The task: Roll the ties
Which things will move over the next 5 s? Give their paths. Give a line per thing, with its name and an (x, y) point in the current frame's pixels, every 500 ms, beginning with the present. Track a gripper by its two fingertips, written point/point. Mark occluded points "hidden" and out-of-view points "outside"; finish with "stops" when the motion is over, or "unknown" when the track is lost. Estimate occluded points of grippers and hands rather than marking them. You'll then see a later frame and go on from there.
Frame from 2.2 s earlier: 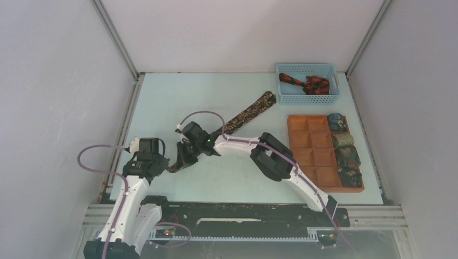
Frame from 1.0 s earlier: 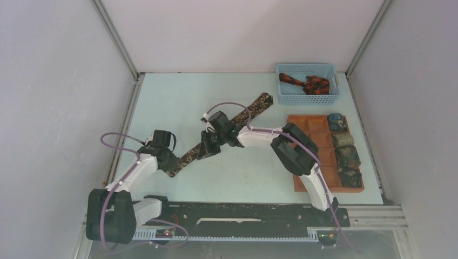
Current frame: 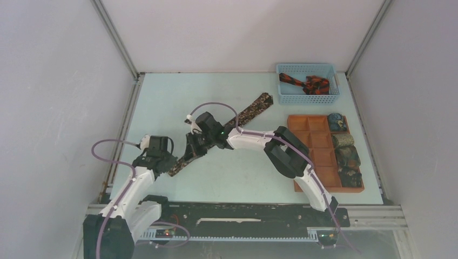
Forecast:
robot's left gripper: (172, 162)/(173, 161) (162, 167)/(167, 161) (164, 173)/(168, 168) (166, 175)/(170, 170) (169, 174)/(173, 170) (172, 170)/(172, 170) (172, 170)/(172, 170) (171, 167)/(171, 167) stops
robot's right gripper: (184, 161)/(184, 161) (178, 160)/(178, 160) (176, 163)/(176, 163) (178, 166)/(178, 166) (178, 165)/(178, 165) (179, 164)/(179, 164) (182, 161)/(182, 161) (178, 165)/(178, 165) (176, 166)/(176, 166) (173, 169)/(173, 169) (177, 167)/(177, 167)

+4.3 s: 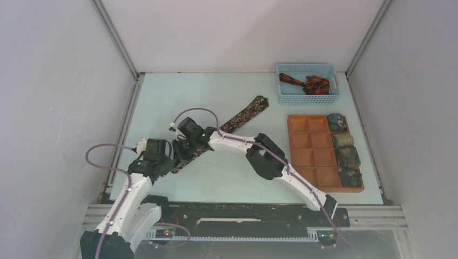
robot's left gripper: (171, 165)/(171, 165) (172, 165)/(172, 165) (175, 164)/(175, 164) (177, 162)/(177, 162) (177, 162)/(183, 157) (171, 158)/(179, 150) (164, 170)/(171, 162) (165, 172)/(171, 164) (167, 169)/(173, 162) (170, 168)/(176, 162) (172, 169)/(177, 164)
robot's right gripper: (173, 168)/(173, 168) (175, 167)/(175, 167) (179, 164)/(179, 164) (191, 156)/(191, 156) (194, 155)/(194, 155) (190, 156)/(190, 156) (175, 153)/(175, 153) (178, 160)/(178, 160) (182, 160)/(182, 160) stops

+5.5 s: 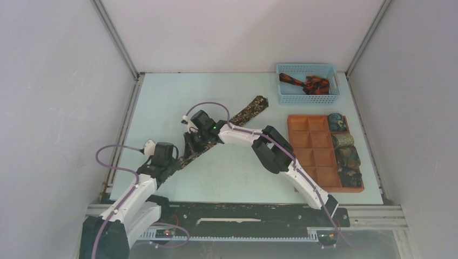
robot's left gripper: (176, 164)/(176, 164) (173, 164)/(173, 164) (172, 163)/(172, 163) (174, 161)/(174, 161) (177, 161)/(177, 161) (180, 159)/(180, 159) (182, 158)/(182, 158) (184, 157)/(186, 155) (183, 156)/(189, 152) (175, 155)/(184, 148) (165, 167)/(171, 160)
robot's right gripper: (184, 161)/(184, 161) (181, 161)/(181, 161) (180, 163)/(180, 163) (179, 164)/(179, 164) (181, 165)/(181, 165) (183, 163)/(183, 163) (192, 158)/(193, 157) (201, 153)/(216, 150) (209, 143)/(224, 141) (189, 148)/(199, 144) (181, 153)/(185, 152)

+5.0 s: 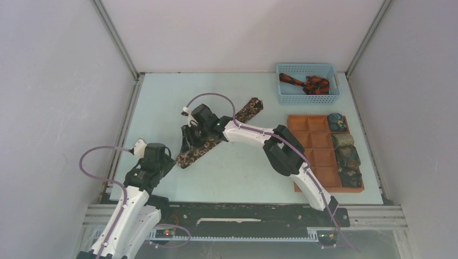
robot's left gripper: (165, 167)/(171, 160) (166, 167)/(172, 160) (168, 166)/(175, 158) (173, 167)/(181, 159) (177, 166)/(185, 160) (183, 161)/(185, 159) (184, 160)/(184, 160) (182, 162)/(182, 162) (182, 160)/(182, 160) (185, 158)/(185, 158) (190, 157)/(190, 157)
robot's right gripper: (181, 153)/(185, 152) (182, 155)/(183, 154) (188, 160)/(189, 160) (189, 159)/(189, 159) (189, 158)/(189, 158) (190, 157)/(190, 157) (188, 153)/(188, 153) (189, 158)/(189, 158) (189, 159)/(189, 159) stops

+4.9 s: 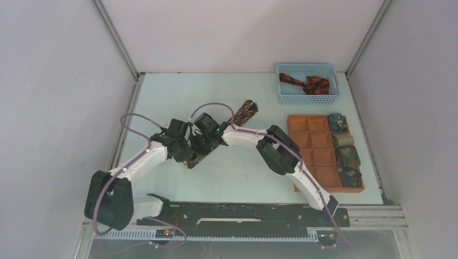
robot's left gripper: (190, 157)/(190, 157) (191, 155)/(191, 155) (191, 155)/(198, 152) (187, 152)/(199, 146) (174, 156)/(185, 149) (171, 167)/(182, 159) (176, 163)/(187, 155) (182, 160)/(191, 153) (187, 162)/(195, 156) (194, 157)/(195, 157) (193, 158)/(194, 158)
robot's right gripper: (191, 162)/(191, 162) (197, 159)/(197, 159) (203, 152)/(203, 152) (204, 151)/(204, 151) (190, 145)/(190, 145) (191, 153)/(191, 153) (196, 155)/(196, 155) stops

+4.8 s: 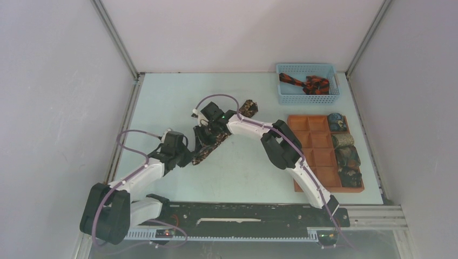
robot's left gripper: (194, 157)/(194, 157) (192, 160)/(192, 159) (190, 161)/(190, 160) (189, 159)/(190, 159) (190, 157)/(190, 157) (195, 155)/(195, 155) (197, 154)/(197, 154) (195, 153)/(200, 150) (191, 152)/(204, 145) (181, 148)/(195, 139) (173, 160)/(186, 151)
robot's right gripper: (196, 154)/(197, 154) (194, 156)/(197, 156) (196, 156)/(197, 156) (194, 159)/(194, 159) (193, 158)/(193, 158) (197, 159)/(197, 159) (200, 158)/(200, 158) (207, 151)/(208, 151) (208, 150)/(208, 150) (197, 146)/(198, 146) (193, 150)/(193, 150)

